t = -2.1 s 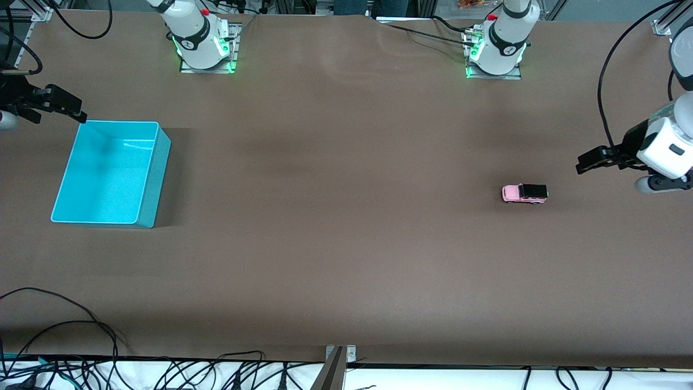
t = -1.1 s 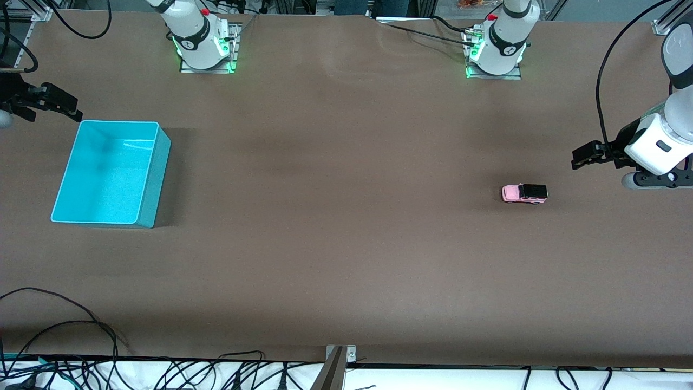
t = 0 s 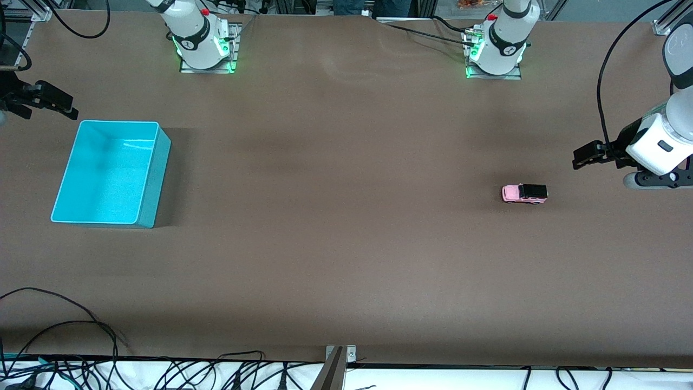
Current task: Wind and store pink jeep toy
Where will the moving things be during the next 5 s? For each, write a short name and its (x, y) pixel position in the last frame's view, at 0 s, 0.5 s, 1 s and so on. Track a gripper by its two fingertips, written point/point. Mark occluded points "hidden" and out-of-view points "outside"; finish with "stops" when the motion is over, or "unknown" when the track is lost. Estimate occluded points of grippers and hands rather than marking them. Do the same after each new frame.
robot's right gripper: (31, 115)/(74, 116) (28, 114)/(72, 115) (27, 114)/(70, 115) (22, 113)/(65, 115) (16, 112)/(60, 114) (10, 111)/(54, 114) (8, 110)/(52, 114) (0, 109)/(45, 113) stops

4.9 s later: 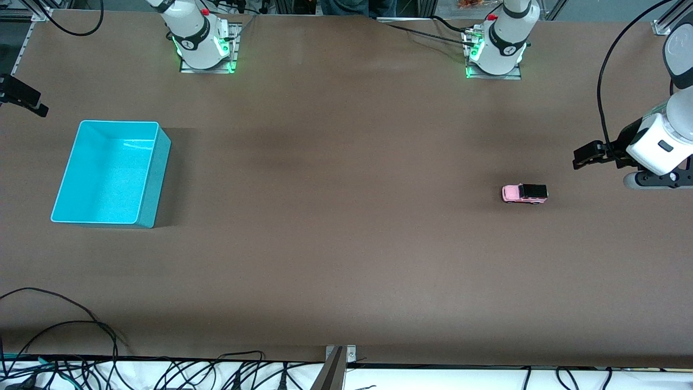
robot's right gripper: outside/(44, 113) outside/(44, 113) outside/(44, 113) outside/(44, 113) outside/(44, 112) outside/(44, 112) outside/(44, 112) outside/(44, 112) outside/(44, 112) (1, 108)/(45, 112) (13, 113)/(57, 115)

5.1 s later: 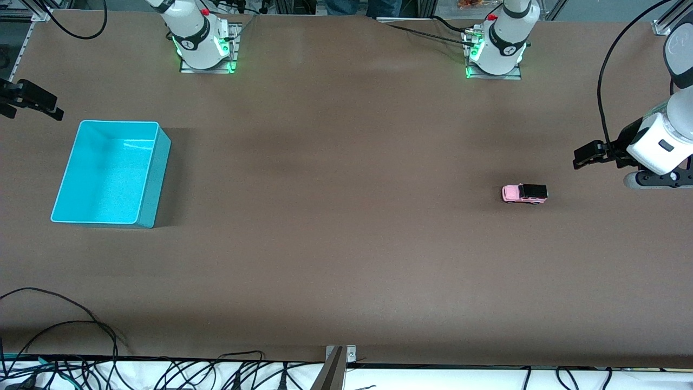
pink jeep toy: (525, 194) (525, 194) (525, 194) (525, 194) (525, 194) (525, 194) (525, 194) (524, 194) (521, 196) (498, 194) (493, 196)
robot's left gripper: (577, 164)/(616, 164) (578, 170)/(613, 157) (570, 182)/(589, 153) (564, 200)/(567, 168) (546, 202)/(544, 173) (539, 205)/(535, 177) (532, 207)/(529, 180) (528, 201)/(527, 187) (524, 203)/(523, 188) (501, 200)/(499, 186) (496, 203)/(494, 188)

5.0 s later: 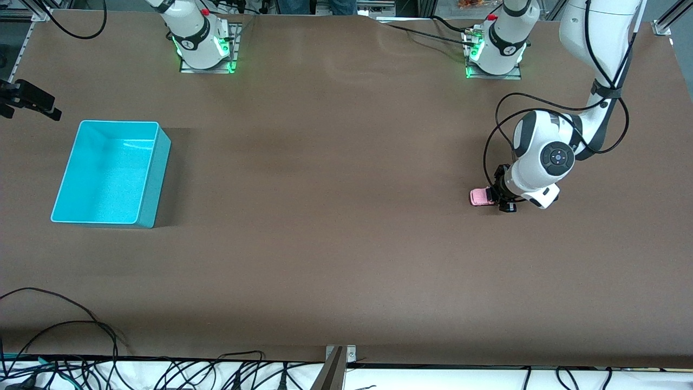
pink jeep toy: (493, 196) (496, 196) (510, 197) (528, 198) (545, 198) (559, 198) (560, 197) (548, 197) (522, 197) (488, 196) (454, 196)
robot's left gripper: (496, 203)/(494, 188) (498, 203)/(496, 188) (512, 204)/(510, 189) (533, 204)/(531, 190) (550, 204)/(548, 190) (566, 204)/(564, 190) (572, 211)/(568, 186) (598, 212)/(596, 184) (606, 214)/(607, 184) (623, 213)/(634, 183) (637, 203)/(667, 181)

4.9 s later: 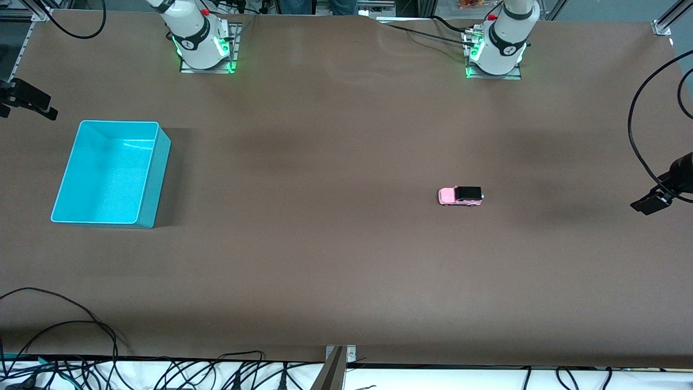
pink jeep toy: (460, 196) (428, 195) (397, 195) (377, 194) (366, 194) stops
robot's left gripper: (635, 205)/(661, 181) (636, 197)/(676, 189) (639, 183)/(683, 187) (623, 174)/(667, 178) (614, 170)/(659, 174) stops
robot's right gripper: (9, 113)/(53, 116) (9, 113)/(53, 116) (9, 113)/(53, 116) (9, 113)/(53, 116) (9, 113)/(53, 116) (9, 113)/(53, 116) (10, 113)/(54, 116) (15, 116)/(59, 119) (71, 132)/(110, 131) (131, 145)/(166, 140) (142, 141)/(176, 136)

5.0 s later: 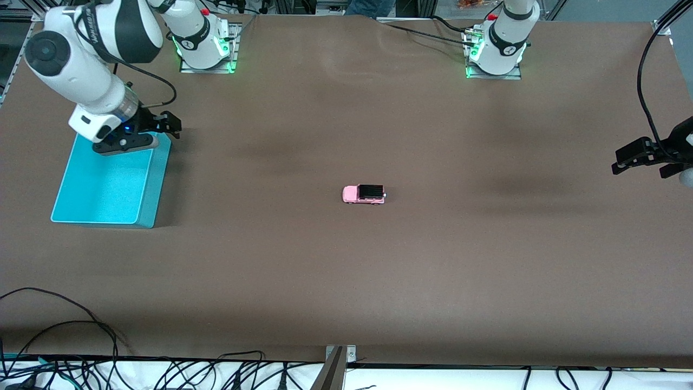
robot's right gripper: (142, 141)/(176, 136) (192, 151)/(222, 154) (239, 151)/(262, 164) (278, 160)/(292, 183) (299, 167)/(307, 194) (328, 158)/(332, 185) (350, 159)/(350, 186) (350, 172)/(349, 199) (365, 180)/(363, 206) stops

